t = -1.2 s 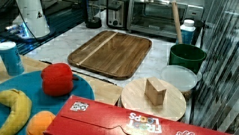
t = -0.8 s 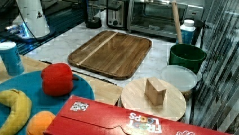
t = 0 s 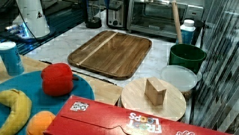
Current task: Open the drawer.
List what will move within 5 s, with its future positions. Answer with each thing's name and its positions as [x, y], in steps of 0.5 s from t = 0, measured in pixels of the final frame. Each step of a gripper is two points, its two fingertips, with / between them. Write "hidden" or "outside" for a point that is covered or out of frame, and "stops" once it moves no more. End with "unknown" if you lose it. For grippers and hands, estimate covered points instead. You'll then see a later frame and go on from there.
robot gripper: [107, 9]/[121, 0] [96, 20]/[112, 10] [84, 31]/[103, 21] [72, 43]/[92, 33] [66, 54]/[86, 44] [70, 62]/[88, 52] [70, 67]/[88, 57] [70, 71]/[88, 62] [69, 76]/[87, 67] [71, 75]/[91, 68] [73, 75]/[95, 69]

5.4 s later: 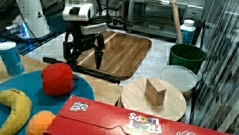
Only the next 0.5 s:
wooden drawer with black handle: [58, 92] [79, 71]
robot gripper: [75, 75]/[98, 69] [93, 58]/[110, 56]

